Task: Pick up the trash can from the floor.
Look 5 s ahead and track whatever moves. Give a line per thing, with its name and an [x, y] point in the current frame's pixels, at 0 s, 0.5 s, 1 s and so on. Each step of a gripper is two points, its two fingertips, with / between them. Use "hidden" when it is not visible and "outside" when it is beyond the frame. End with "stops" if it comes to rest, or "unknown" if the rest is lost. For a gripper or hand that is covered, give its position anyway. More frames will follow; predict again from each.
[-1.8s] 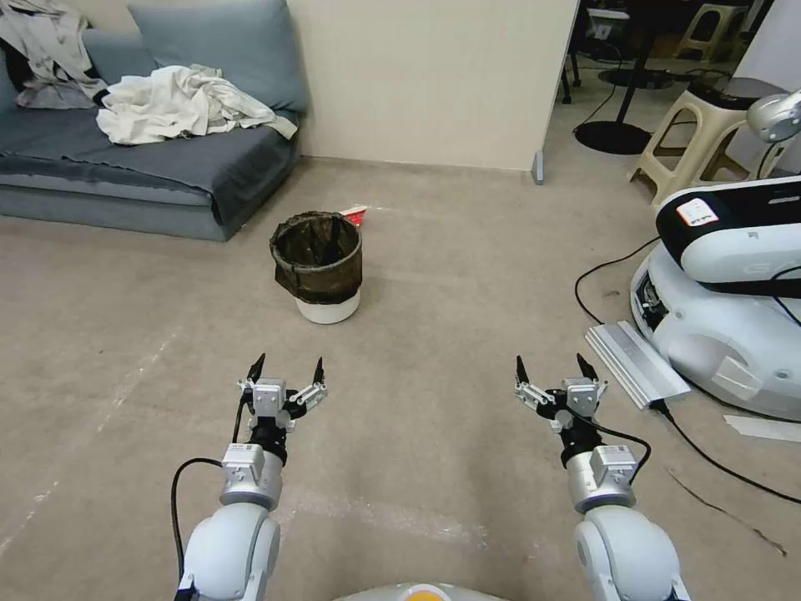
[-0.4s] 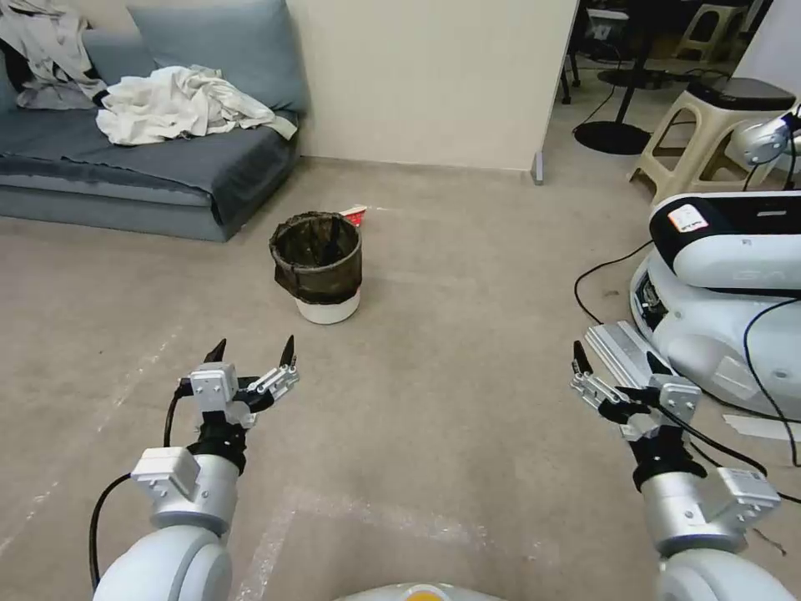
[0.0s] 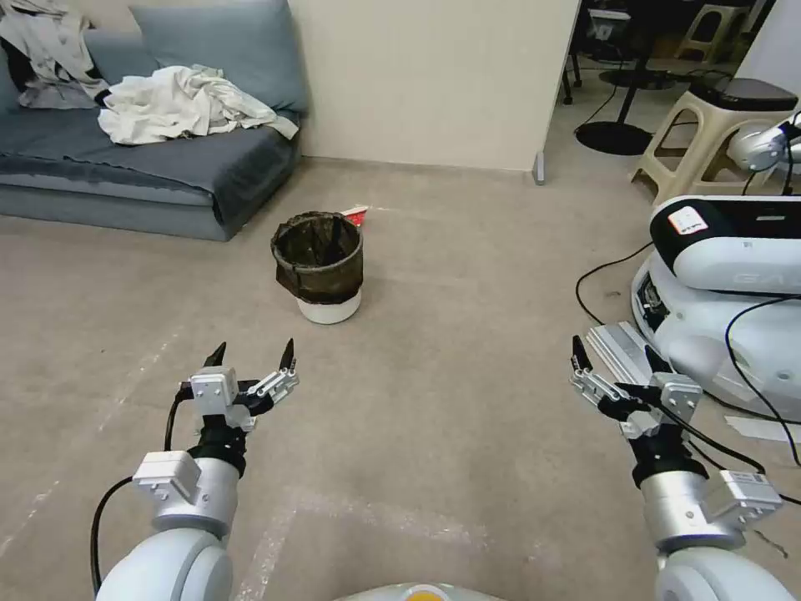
white trash can with black liner: [319, 267] [353, 263] [387, 260] [387, 260] [386, 273] [387, 287] [386, 304] [383, 325] [382, 350] [380, 375] [380, 391]
robot's left gripper: [226, 344]/[294, 339] [225, 346]/[293, 340] [222, 345]/[290, 339] [220, 346]/[290, 340] [221, 345]/[289, 340] [219, 345]/[288, 340] [219, 346]/[288, 341] [218, 346]/[287, 341] [218, 346]/[287, 340] [220, 346]/[288, 340] [250, 351]/[309, 344]
robot's right gripper: [648, 342]/[577, 332] [644, 339]/[573, 331] [646, 336]/[576, 330] [647, 335]/[576, 329] [646, 334]/[575, 329] [641, 333]/[571, 329] [641, 334]/[570, 330] [640, 333]/[570, 330] [640, 333]/[570, 329] [636, 334]/[568, 330] [629, 329]/[562, 326]

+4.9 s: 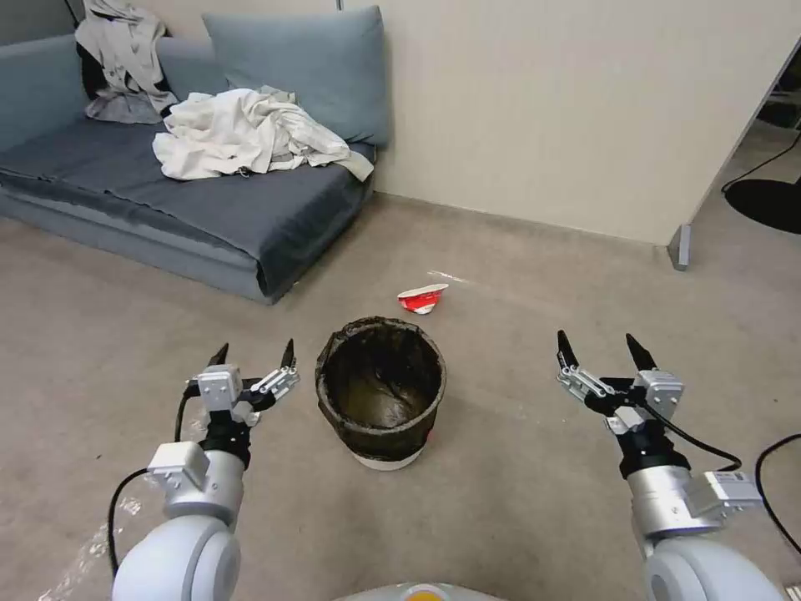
white trash can with black liner: [380, 391] [380, 391] [380, 391] [380, 391] [380, 391] [379, 391] [377, 393] [382, 394] [387, 395] [382, 387] [377, 369]
robot's left gripper: [232, 345]/[296, 340] [295, 353]/[345, 348] [298, 345]/[348, 343] [296, 357]/[346, 355] [300, 371]/[348, 371] [314, 378]/[359, 378] [318, 379]/[355, 379] [329, 376]/[344, 376] [334, 375]/[336, 375] [329, 366]/[330, 366] [323, 352]/[324, 352]
robot's right gripper: [629, 330]/[562, 327] [643, 333]/[573, 330] [648, 342]/[578, 337] stops

